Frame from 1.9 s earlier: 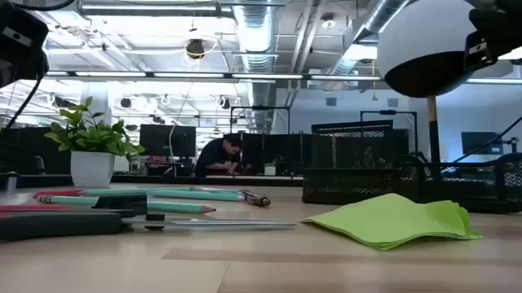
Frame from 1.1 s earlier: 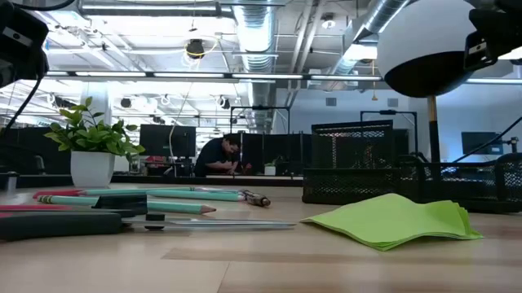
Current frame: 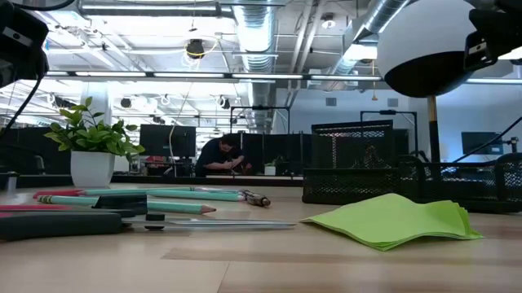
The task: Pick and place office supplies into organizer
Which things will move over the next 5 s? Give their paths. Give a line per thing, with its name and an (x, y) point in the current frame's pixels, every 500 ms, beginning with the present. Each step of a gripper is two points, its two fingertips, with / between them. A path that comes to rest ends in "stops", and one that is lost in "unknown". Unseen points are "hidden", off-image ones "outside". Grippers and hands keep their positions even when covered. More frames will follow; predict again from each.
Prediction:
teal pencil: (136, 192) (136, 192) (136, 192) (136, 192) (136, 192) (136, 192) (136, 192) (136, 192) (139, 189) (144, 184) (148, 179)
brown pen: (254, 198) (254, 198) (254, 198) (254, 198) (254, 198) (254, 198) (254, 198) (254, 198) (258, 198) (264, 199) (270, 200)
light purple pen: (222, 192) (222, 192) (222, 192) (222, 192) (222, 192) (222, 192) (222, 192) (222, 192) (225, 193) (230, 193) (235, 194)
robot's left gripper: outside outside outside (86, 33)/(71, 13) (111, 68)/(107, 56) (125, 129)/(131, 127) (143, 175)/(151, 175) (140, 190)/(149, 191) (139, 200)/(151, 200) (148, 200)/(151, 200) (163, 187)/(163, 187)

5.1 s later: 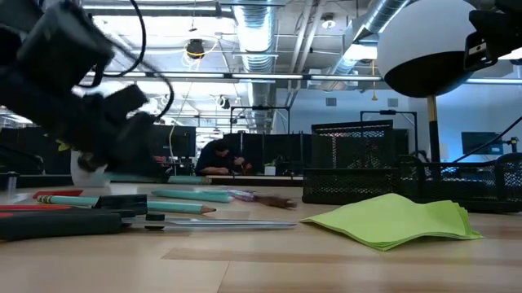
teal pencil: (149, 178) (189, 130) (230, 82) (272, 64) (307, 95) (319, 121) (323, 131) (330, 139) (337, 146) stops
brown pen: (271, 200) (276, 200) (281, 200) stops
robot's left gripper: (168, 174)/(168, 174) (190, 111)/(190, 110) (229, 37)/(229, 36) (281, 72)/(281, 72) (298, 99)/(298, 99) (304, 102)/(302, 104) (305, 98)/(300, 102) (317, 1)/(317, 2) outside outside outside
robot's right gripper: outside/(476, 4) outside/(476, 4) outside/(476, 8) outside/(476, 11) outside/(476, 12) outside/(476, 12) outside/(476, 12) outside/(476, 12) outside outside outside

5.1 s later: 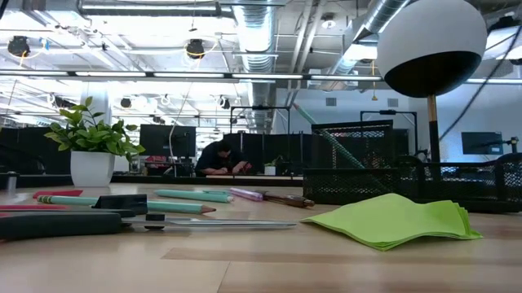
brown pen: (284, 199) (284, 199) (284, 199) (284, 199) (284, 199) (284, 199) (288, 202) (290, 203) (264, 197) (263, 197) (272, 162)
light purple pen: (245, 194) (245, 194) (245, 194) (245, 194) (245, 194) (245, 194) (245, 194) (245, 194) (211, 194) (200, 193) (200, 193)
robot's right gripper: outside outside (204, 13)/(216, 33) (203, 99)/(219, 103) (254, 130)/(268, 134) (270, 162)/(284, 165) (291, 206)/(304, 205) (281, 214)/(296, 213) (281, 217)/(287, 217) (277, 200)/(280, 200) (267, 122)/(268, 123)

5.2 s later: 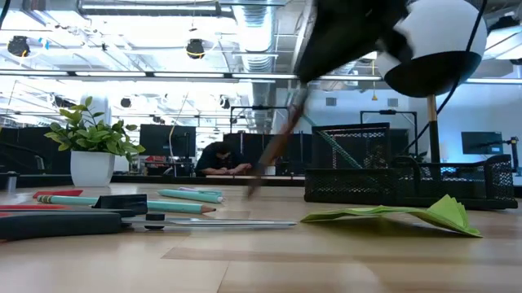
brown pen: (277, 144) (326, 204) (326, 205) (326, 205) (326, 205) (326, 205) (328, 206) (329, 207) (329, 205) (331, 204) (335, 204)
green sticky notes: (396, 215) (401, 216) (401, 216) (401, 216) (401, 216) (401, 216) (369, 219) (317, 217) (272, 209) (256, 207) (240, 202)
robot's right gripper: (300, 68)/(301, 68) (298, 12)/(298, 12) (336, 121)/(340, 127) (315, 120)/(323, 137) (319, 124)/(332, 134) (355, 145)/(368, 153) (334, 214)/(348, 212) (293, 216)/(309, 213) (249, 200)/(266, 200) (259, 215)/(272, 214) (270, 216)/(273, 216)

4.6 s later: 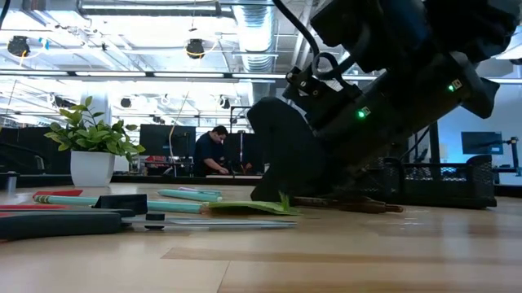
brown pen: (331, 203) (336, 204) (332, 183) (301, 102) (356, 25) (351, 61) (347, 98) (353, 114) (353, 117) (348, 121) (347, 121)
green sticky notes: (256, 207) (237, 200) (223, 204) (219, 204) stops
robot's right gripper: (263, 217)/(275, 217) (270, 214)/(274, 214) (234, 176)/(238, 177) (228, 75)/(232, 76) (306, 30)/(308, 30) (320, 75)/(322, 75) (326, 95)/(329, 95) (334, 105)/(337, 105) (332, 105)/(336, 105) (329, 109)/(335, 109) (327, 118)/(331, 118)

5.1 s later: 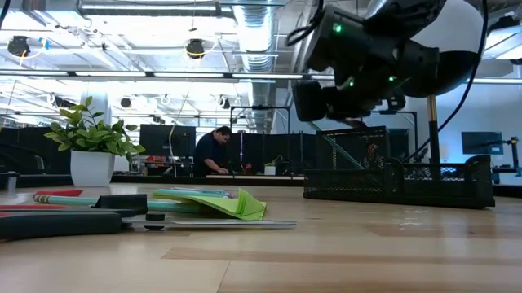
brown pen: (347, 120) (344, 131) (342, 142) (343, 151) (346, 154) stops
robot's left gripper: outside outside outside outside outside outside outside (43, 42)/(33, 32) (44, 27)/(31, 15) (40, 29)/(26, 17) (38, 27)/(23, 15)
robot's right gripper: (327, 110)/(329, 109) (327, 109)/(329, 108) (316, 119)/(321, 117) (310, 117)/(319, 114) (309, 97)/(319, 93) (307, 4)/(317, 4) outside (235, 48)/(250, 59) (169, 99)/(189, 104) (188, 127)/(212, 130) (173, 185)/(197, 184)

